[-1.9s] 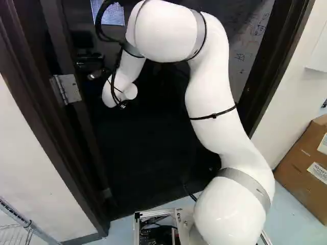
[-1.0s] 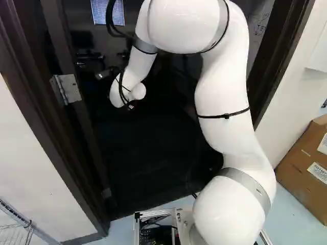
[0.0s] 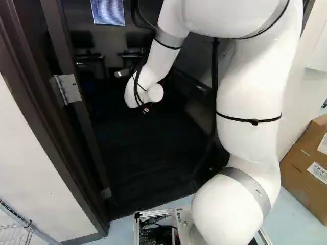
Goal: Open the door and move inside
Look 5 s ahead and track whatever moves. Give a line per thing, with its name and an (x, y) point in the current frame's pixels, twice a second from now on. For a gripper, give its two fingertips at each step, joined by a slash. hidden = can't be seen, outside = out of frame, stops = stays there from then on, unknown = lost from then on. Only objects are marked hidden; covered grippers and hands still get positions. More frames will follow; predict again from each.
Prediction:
robot's right gripper: (114, 96)/(132, 89) (124, 95)/(143, 90) (134, 95)/(154, 92) (138, 95)/(158, 92) (144, 97)/(164, 94) (154, 101)/(174, 99) (163, 107)/(185, 105) (168, 110)/(190, 109) stops

